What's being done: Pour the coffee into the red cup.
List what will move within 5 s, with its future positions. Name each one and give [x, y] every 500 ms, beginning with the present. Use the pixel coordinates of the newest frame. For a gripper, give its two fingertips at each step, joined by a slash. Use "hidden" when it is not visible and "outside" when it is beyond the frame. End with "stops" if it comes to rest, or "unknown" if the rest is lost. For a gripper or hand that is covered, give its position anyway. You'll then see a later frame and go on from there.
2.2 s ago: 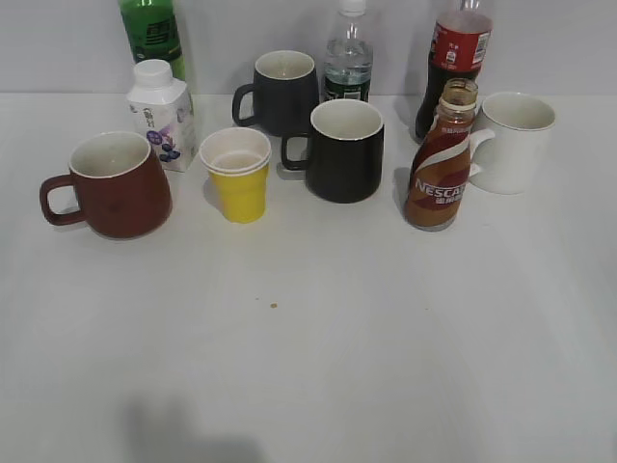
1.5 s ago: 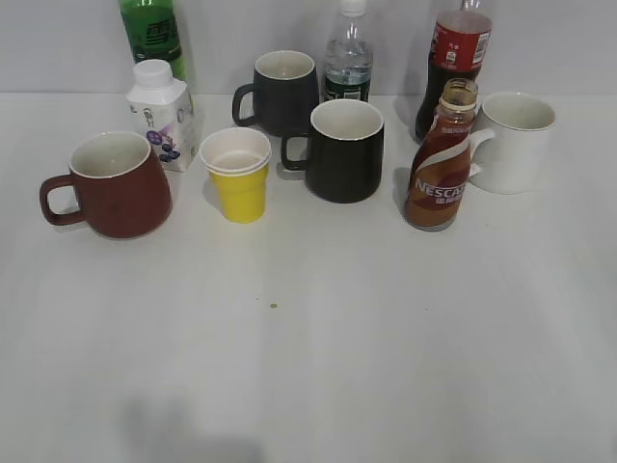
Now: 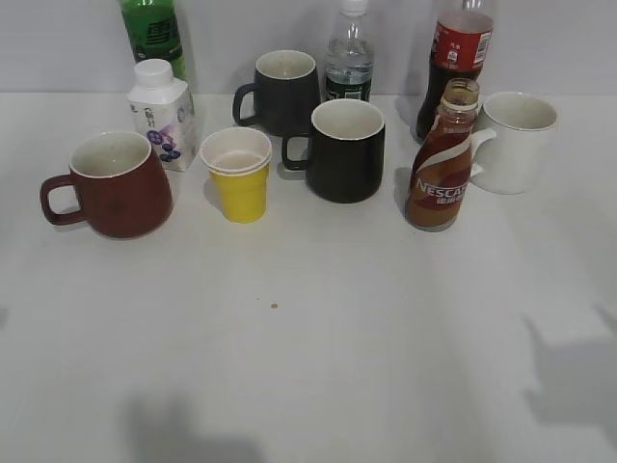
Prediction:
red mug: [113, 185] [113, 185] [113, 185] [113, 185] [112, 184] [120, 176] [121, 169] [95, 170] [136, 181] [169, 199] [200, 218]
Nescafe coffee bottle: [442, 158] [442, 158] [442, 158] [442, 158] [442, 158] [442, 158] [442, 158] [442, 158] [430, 150] stops
robot's left gripper: outside outside outside/[27, 220] [24, 199]/[64, 203] [34, 188]/[70, 190] [65, 169]/[88, 172] [79, 161]/[86, 162] [39, 154]/[46, 156] [91, 153]/[98, 155] [147, 173]/[153, 177] [161, 181]/[167, 185]
robot's right gripper: outside outside [563, 171]/outside [539, 165]/[604, 155] [539, 164]/[604, 154] [536, 165]/[601, 152] [499, 179]/[558, 155] [442, 199]/[491, 180] [410, 189]/[455, 174] [407, 172]/[452, 158] [393, 163]/[434, 149]

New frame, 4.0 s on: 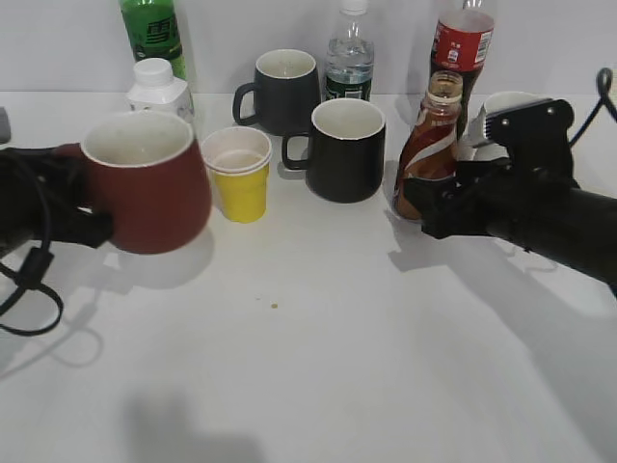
red mug: [140, 182] [171, 201] [202, 219] [236, 234] [276, 230] [305, 223] [312, 214] [318, 205] [327, 201] [341, 225] [339, 224]
Nescafe coffee bottle: [429, 150] [429, 148] [430, 147] [430, 132] [426, 71] [398, 62] [392, 71] [385, 81] [380, 90] [380, 95] [380, 96]
robot's left gripper: [96, 154]/[103, 156] [149, 174]/[156, 178] [164, 183]/[170, 187] [206, 181]/[211, 185] [249, 179]/[253, 183] [280, 170]/[284, 175] [276, 167]/[280, 172] [290, 161]/[294, 166] [296, 150]/[301, 154] [312, 172]/[316, 176] [311, 172]/[316, 177]
robot's right gripper: [409, 188]/[454, 173] [407, 172]/[451, 157] [393, 162]/[432, 148] [396, 163]/[434, 147] [384, 102]/[420, 62] [360, 80]/[390, 31] [346, 111]/[366, 56] [354, 122]/[366, 65] [358, 123]/[363, 64] stops

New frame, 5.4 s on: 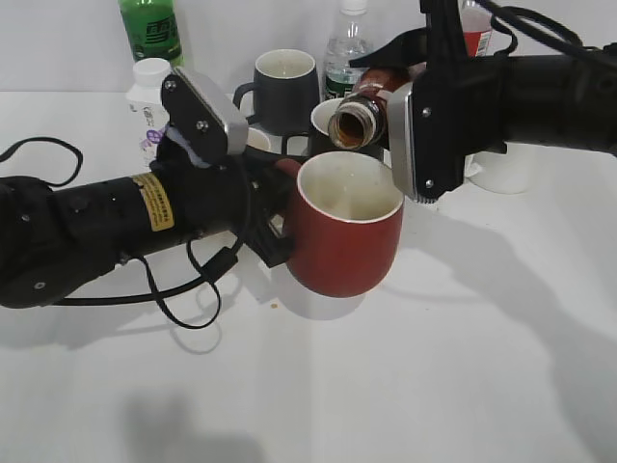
red mug: [339, 224] [338, 228] [335, 228] [332, 245] [332, 251] [333, 256] [334, 255] [335, 253] [337, 250] [311, 204] [175, 142]
Nescafe coffee bottle: [380, 98] [380, 100] [380, 102] [379, 105] [379, 106] [380, 107] [380, 103] [380, 96] [380, 88] [382, 63] [406, 42]
robot's left gripper: [311, 172]/[316, 177] [311, 175]/[315, 180] [309, 173]/[313, 178] [305, 190]/[309, 195] [306, 193]/[310, 198] [308, 196]/[312, 201] [308, 197]/[312, 203] [308, 198]/[312, 203] [313, 189]/[317, 195] [284, 155]/[289, 159] [139, 110]/[146, 112]
robot's right gripper: [364, 122]/[358, 65] [365, 121]/[356, 65] [366, 120]/[354, 66] [366, 118]/[352, 65] [366, 117]/[351, 65] [366, 116]/[350, 65] [366, 116]/[350, 65] [367, 114]/[350, 63] [365, 110]/[359, 53] [357, 103]/[372, 45] [368, 45]/[408, 5]

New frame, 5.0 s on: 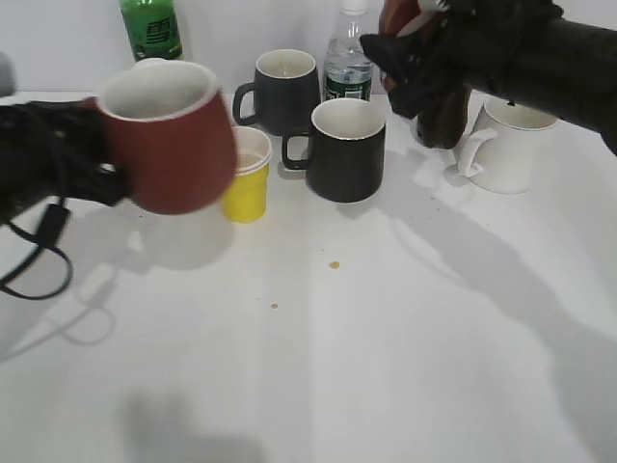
red mug: [163, 137] [111, 150] [110, 160] [122, 169] [134, 178] stops
Nescafe coffee bottle: [408, 41] [443, 49] [450, 76] [450, 109] [450, 142] [442, 157] stops
robot's left gripper: [126, 108]/[133, 111] [50, 125]/[57, 126] [74, 162]/[80, 163] [93, 163]/[99, 164] [80, 176]/[106, 180] [53, 183]/[81, 186] [11, 194]/[42, 196] outside outside stops
robot's right gripper: [371, 41]/[411, 3] [405, 31]/[452, 12] [429, 111]/[475, 97] [430, 123]/[476, 109] [415, 155]/[458, 142] [403, 168]/[455, 156] [424, 196]/[481, 183] [508, 290]/[566, 273] outside outside outside

